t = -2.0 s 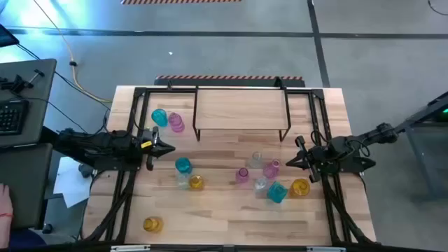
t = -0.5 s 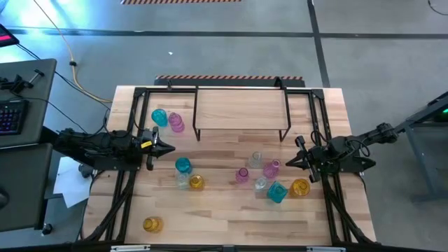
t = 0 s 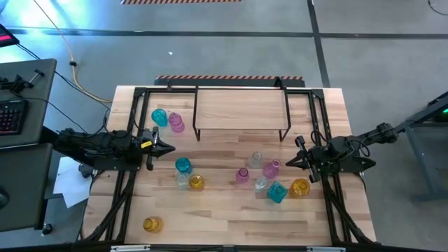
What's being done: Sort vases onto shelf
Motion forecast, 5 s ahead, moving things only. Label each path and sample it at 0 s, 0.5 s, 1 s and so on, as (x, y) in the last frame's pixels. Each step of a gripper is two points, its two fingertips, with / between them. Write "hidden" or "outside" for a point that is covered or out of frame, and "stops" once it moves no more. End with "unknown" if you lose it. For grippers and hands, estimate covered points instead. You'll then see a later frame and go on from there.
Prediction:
robot's left gripper: (175, 149)/(175, 150) (175, 149)/(175, 150) (175, 150)/(175, 150) (175, 149)/(175, 150) (175, 149)/(175, 150) (175, 149)/(175, 150) (175, 149)/(175, 150) (175, 149)/(175, 150) (175, 149)/(175, 150) (175, 146)/(175, 146) (173, 133)/(173, 133)
robot's right gripper: (286, 165)/(286, 165) (286, 165)/(286, 165) (286, 165)/(286, 165) (286, 165)/(286, 165) (286, 165)/(286, 165) (286, 165)/(286, 165) (286, 165)/(286, 165) (286, 165)/(286, 165) (287, 163)/(287, 163) (305, 142)/(305, 142) (277, 130)/(277, 130)

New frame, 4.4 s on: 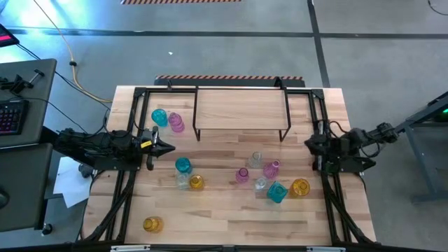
robot's left gripper: (175, 148)/(175, 148) (174, 136)/(174, 136) (160, 114)/(160, 114) (146, 102)/(146, 102) (159, 114)/(159, 114) (162, 98)/(162, 98) (156, 99)/(156, 99) (151, 104)/(151, 105) (160, 116)/(160, 116) (157, 113)/(158, 118) (157, 111)/(160, 119)
robot's right gripper: (305, 143)/(305, 143) (285, 135)/(285, 135) (252, 114)/(252, 114) (238, 94)/(238, 94) (236, 94)/(236, 94) (239, 99)/(239, 99) (243, 101)/(243, 101) (251, 103)/(251, 103) (252, 105)/(252, 105) stops

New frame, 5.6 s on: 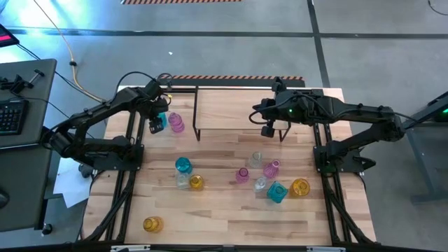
teal rounded glass vase: (159, 120) (160, 120) (160, 120) (160, 116) (160, 97) (184, 82) (206, 86) (209, 92) stops
robot's left gripper: (158, 116)/(161, 123) (159, 118)/(160, 120) (159, 118)/(159, 119) (158, 114)/(158, 115) (156, 94)/(156, 95) (181, 82)/(181, 83) (205, 85)/(206, 86) (206, 90)/(206, 91) (205, 89)/(206, 92) (205, 89)/(206, 92) (207, 81)/(208, 84)
robot's right gripper: (253, 108)/(253, 108) (253, 108)/(253, 108) (253, 109)/(253, 109) (252, 112)/(252, 112) (253, 110)/(253, 110) (251, 108)/(251, 108) (276, 100)/(276, 100) (286, 102)/(286, 102) stops

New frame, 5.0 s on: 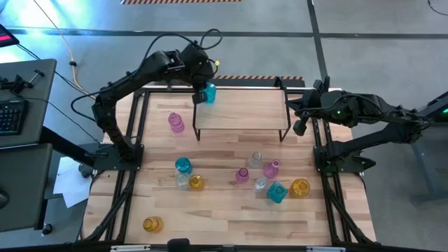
robot's left gripper: (207, 81)/(208, 84) (194, 90)/(194, 94) (173, 106)/(174, 109) (167, 122)/(169, 125) (179, 133)/(179, 136) (179, 135)/(180, 138) (180, 140)/(180, 143) stops
robot's right gripper: (285, 103)/(285, 103) (277, 121)/(277, 121) (280, 131)/(280, 131) (286, 144)/(286, 144) (280, 150)/(280, 150) (277, 157)/(283, 148) (277, 161)/(282, 152) (279, 162)/(284, 154) (283, 156)/(289, 148) (282, 160)/(286, 153) (277, 162)/(281, 155)

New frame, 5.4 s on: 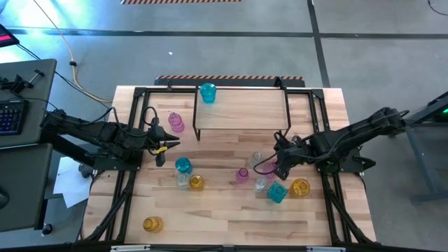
pink teardrop glass vase: (271, 169) (271, 168) (272, 167) (271, 157) (271, 147) (272, 137) (273, 127) (272, 120) (271, 115) (269, 110) (272, 109)
robot's right gripper: (275, 164)/(280, 156) (276, 160)/(278, 158) (276, 160)/(276, 159) (274, 155)/(274, 155) (273, 153)/(273, 153) (278, 144)/(278, 144) (279, 125)/(279, 125) (280, 116)/(280, 116) (278, 105)/(278, 105) (274, 98)/(274, 98) (277, 96)/(277, 96)

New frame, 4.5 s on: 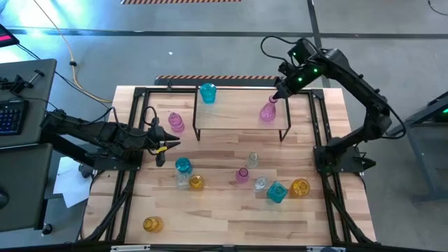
pink teardrop glass vase: (269, 110) (272, 109) (271, 109) (272, 108) (272, 108) (272, 108) (272, 108) (272, 108) (272, 106) (274, 101) (277, 97)
robot's right gripper: (274, 98)/(274, 98) (277, 96)/(277, 96) (277, 92)/(278, 92) (290, 77)/(292, 75) (281, 118)/(282, 117) (269, 131)/(269, 131) (271, 125)/(271, 125) (265, 123)/(265, 123) (268, 115)/(268, 115) (271, 108)/(271, 108) (273, 105)/(273, 105)

